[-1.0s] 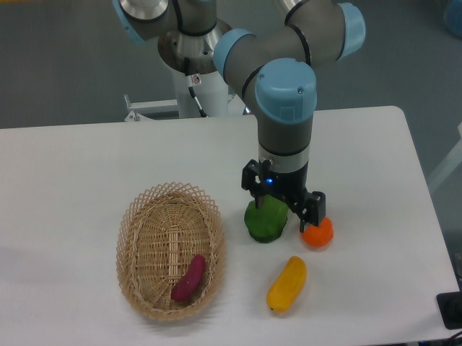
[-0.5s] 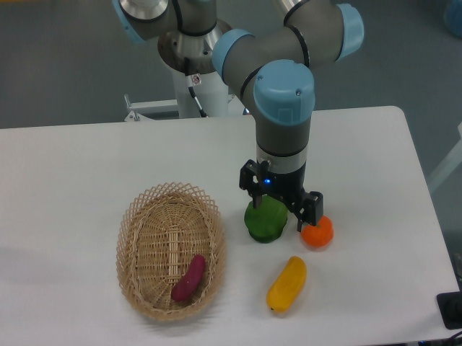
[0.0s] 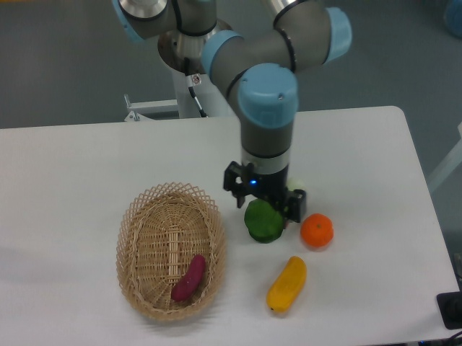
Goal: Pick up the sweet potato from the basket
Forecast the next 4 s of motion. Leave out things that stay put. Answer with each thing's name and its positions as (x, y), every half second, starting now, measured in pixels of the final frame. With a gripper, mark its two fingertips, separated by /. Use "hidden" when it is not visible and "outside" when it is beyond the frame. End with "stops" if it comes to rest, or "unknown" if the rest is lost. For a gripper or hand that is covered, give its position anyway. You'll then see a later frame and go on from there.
purple sweet potato: (189, 278) (189, 278) (189, 278) (189, 278) (188, 278) (184, 277) (195, 272) (245, 245) (294, 223)
gripper: (288, 222)/(246, 204) (232, 244)/(192, 230) (198, 272)/(162, 256) (195, 281)/(161, 263) (199, 284)/(166, 266) (191, 282)/(180, 275) (190, 281)/(185, 278) (246, 243)/(241, 240) (304, 225)/(299, 222)

